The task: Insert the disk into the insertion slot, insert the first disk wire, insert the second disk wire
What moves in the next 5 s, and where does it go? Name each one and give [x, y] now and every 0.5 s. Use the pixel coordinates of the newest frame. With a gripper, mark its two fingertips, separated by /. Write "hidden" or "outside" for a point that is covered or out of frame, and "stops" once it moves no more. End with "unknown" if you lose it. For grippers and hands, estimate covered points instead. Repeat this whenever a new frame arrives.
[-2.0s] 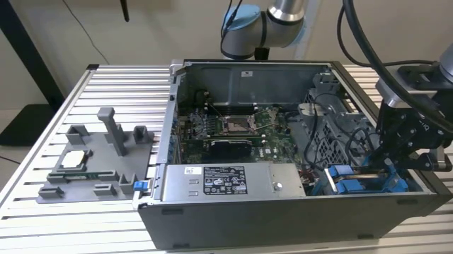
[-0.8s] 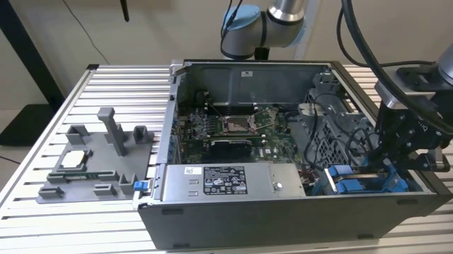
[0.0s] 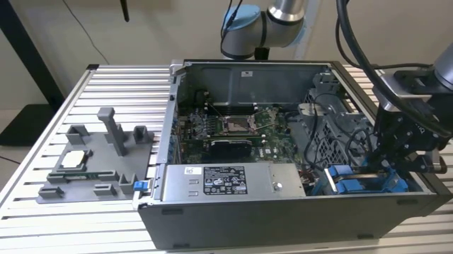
blue disk data cable: [372, 163] [372, 163] [372, 162] [374, 158] [376, 156] stops
gripper: [373, 165]/[373, 165] [367, 141]/[389, 185] [369, 137]/[392, 181] [373, 132]/[398, 176] [377, 126]/[403, 171] [381, 121]/[408, 166] [381, 121]/[408, 166] [386, 121]/[413, 166] [390, 120]/[419, 164] [389, 117]/[417, 160] [388, 115]/[415, 157]

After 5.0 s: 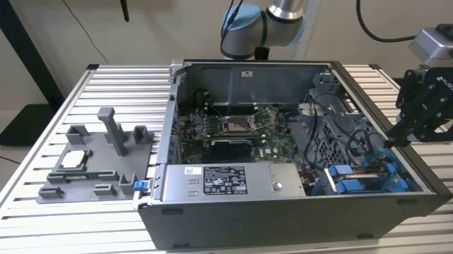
gripper: [388, 115]/[415, 157] [389, 115]/[416, 157] [387, 117]/[414, 158] [386, 117]/[413, 159] [386, 117]/[412, 159] [386, 117]/[412, 158] [385, 118]/[411, 159] [383, 119]/[409, 160] [388, 144]/[388, 144] stops

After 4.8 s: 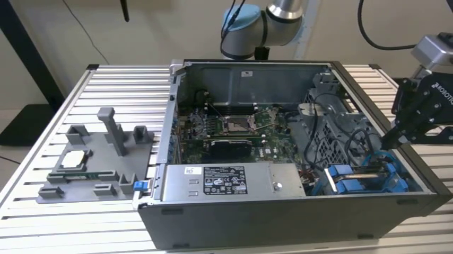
gripper: [387, 144]/[387, 144] [387, 144]/[387, 144] [387, 142]/[387, 142] [389, 139]/[389, 139] [389, 137]/[389, 137] [386, 136]/[386, 136] [384, 136]/[384, 136] [381, 137]/[381, 137] [377, 138]/[377, 138] [373, 140]/[373, 140] [371, 143]/[371, 143]

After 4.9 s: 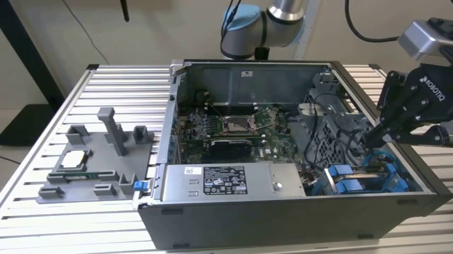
gripper: [371, 142]/[371, 142] [369, 146]/[369, 146] [366, 149]/[366, 149] [365, 151]/[365, 151] [364, 152]/[364, 152] [364, 154]/[364, 154] stops

